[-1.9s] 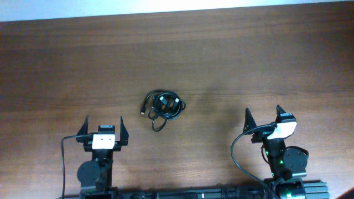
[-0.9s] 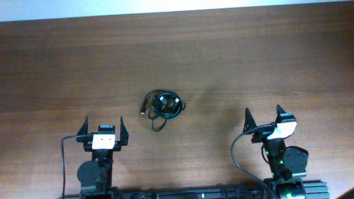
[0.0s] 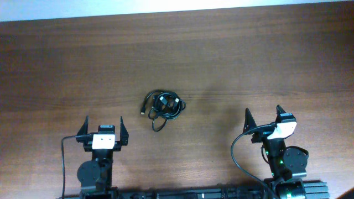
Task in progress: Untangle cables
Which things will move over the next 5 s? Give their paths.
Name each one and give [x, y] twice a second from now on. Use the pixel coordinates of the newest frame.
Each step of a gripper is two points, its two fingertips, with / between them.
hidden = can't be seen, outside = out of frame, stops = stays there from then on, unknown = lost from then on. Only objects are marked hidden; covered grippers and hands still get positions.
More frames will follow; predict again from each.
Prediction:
robot's left gripper: [89, 116]/[120, 117] [89, 116]/[120, 117] [89, 116]/[120, 117] [89, 116]/[120, 117] [89, 116]/[121, 116] [89, 116]/[121, 116] [93, 117]/[123, 118] [99, 111]/[129, 117] [106, 101]/[134, 110] [142, 105]/[164, 118] [139, 110]/[164, 112]

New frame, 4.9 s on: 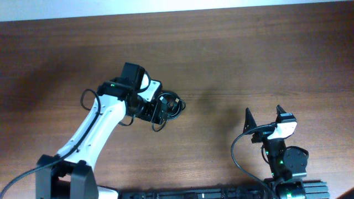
tangled black cable bundle: [164, 107] [164, 107] [165, 108] [168, 109] [173, 108] [177, 90] [181, 72] [190, 68] [203, 71] [218, 76] [230, 80]
robot's left gripper: [142, 111]/[166, 117] [146, 110]/[171, 111] [151, 108]/[169, 109] [161, 109]/[162, 109] [167, 106]/[168, 106] [167, 89]/[168, 90] [168, 73]/[169, 73] [176, 67]/[177, 66] [186, 68]/[187, 68] [205, 79]/[206, 79] [219, 82]/[220, 82]
robot's right gripper: [248, 109]/[276, 106] [248, 109]/[276, 106] [248, 109]/[276, 106] [248, 109]/[276, 106] [248, 109]/[276, 106] [249, 108]/[278, 106] [241, 110]/[267, 104] [239, 114]/[262, 101] [229, 135]/[246, 103] [228, 103]/[238, 87] [226, 102]/[231, 92]

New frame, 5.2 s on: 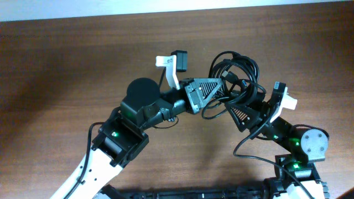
tangled black cable bundle: [235, 81] [237, 79] [228, 77] [221, 75] [215, 72] [222, 84] stops
robot's left gripper: [220, 82]/[221, 82] [221, 81]/[222, 81] [216, 77]/[216, 77] [206, 69]/[207, 70] [201, 67]/[202, 68] [210, 80]/[211, 81] [211, 83]/[215, 90] [190, 82]/[211, 110] [163, 73]/[191, 91] [162, 64]/[192, 84] [165, 66]/[193, 90]
robot's right gripper: [226, 102]/[232, 92] [230, 95]/[230, 95] [230, 92]/[236, 90] [230, 93]/[237, 89] [228, 96]/[238, 86] [225, 102]/[235, 87] [230, 95]/[230, 95] [233, 91]/[233, 91] stops

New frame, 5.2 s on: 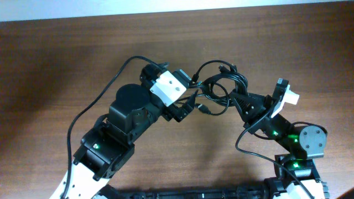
tangled black cable bundle: [221, 87] [220, 86] [219, 86] [216, 88] [213, 91] [206, 102] [202, 112] [200, 121] [199, 126] [200, 120] [201, 112]
robot's left gripper: [170, 64]/[197, 91] [177, 72]/[177, 72] [157, 64]/[157, 64] [115, 58]/[127, 59] [96, 63]/[125, 64] [141, 65]/[171, 81] [166, 75]/[192, 102] [189, 84]/[208, 115] [201, 98]/[210, 117] [211, 106]/[212, 108] [208, 93]/[209, 94]
robot's right gripper: [232, 92]/[232, 92] [232, 93]/[232, 92] [231, 93]/[231, 93] [230, 94]/[230, 94] [230, 94]/[230, 93] [221, 111]/[221, 111] [219, 112]/[219, 112] [218, 115]/[218, 115] [217, 120]/[217, 119] [216, 132]/[220, 106] [215, 123]/[224, 95]

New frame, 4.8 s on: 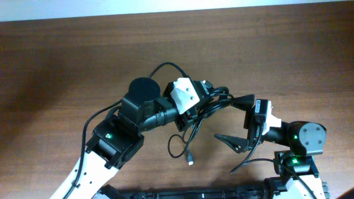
tangled black cable bundle: [201, 112] [201, 112] [205, 115] [213, 121] [218, 120] [208, 102] [208, 99] [212, 100] [215, 100] [212, 95] [219, 99]
robot's left gripper: [210, 96]/[211, 97] [204, 96]/[205, 98] [209, 105]/[209, 106] [218, 115]/[219, 117] [221, 117]/[221, 118] [205, 90]/[206, 91] [210, 91]/[210, 92] [218, 98]/[218, 99] [220, 91]/[220, 93] [212, 82]/[213, 83] [225, 87]/[226, 88]
robot's right gripper: [215, 134]/[221, 101] [218, 110]/[230, 88] [221, 110]/[231, 90] [222, 107]/[230, 91] [225, 100]/[231, 93] [226, 97]/[238, 87] [239, 86]/[239, 87] [238, 89]/[236, 89] [238, 90]/[237, 88] [239, 92]/[236, 89] [236, 94]/[235, 92]

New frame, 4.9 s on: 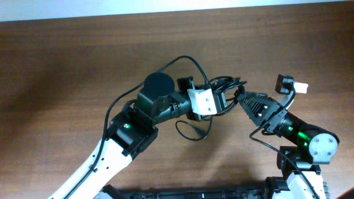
tangled black cable bundle: [218, 100] [222, 97] [224, 93] [225, 93] [225, 91] [225, 91] [227, 95] [227, 90] [216, 89] [212, 88] [220, 99]
robot's left gripper: [224, 87]/[225, 88] [229, 90]/[231, 101] [224, 85]/[228, 101] [207, 71]/[218, 86] [196, 65]/[202, 71] [195, 64]/[206, 74] [207, 69]/[224, 92] [214, 72]/[216, 74] [198, 73]/[200, 75] [195, 76]/[197, 78] [214, 83]/[215, 86]
robot's right gripper: [237, 96]/[236, 92] [231, 88]/[231, 88] [231, 92]/[231, 92] [231, 96]/[231, 96] [235, 96]/[235, 96] [235, 95]/[235, 95] [235, 98]/[235, 98] [235, 97]/[235, 97] [237, 93]/[237, 93] [238, 96]/[237, 92] [240, 99]/[237, 94]

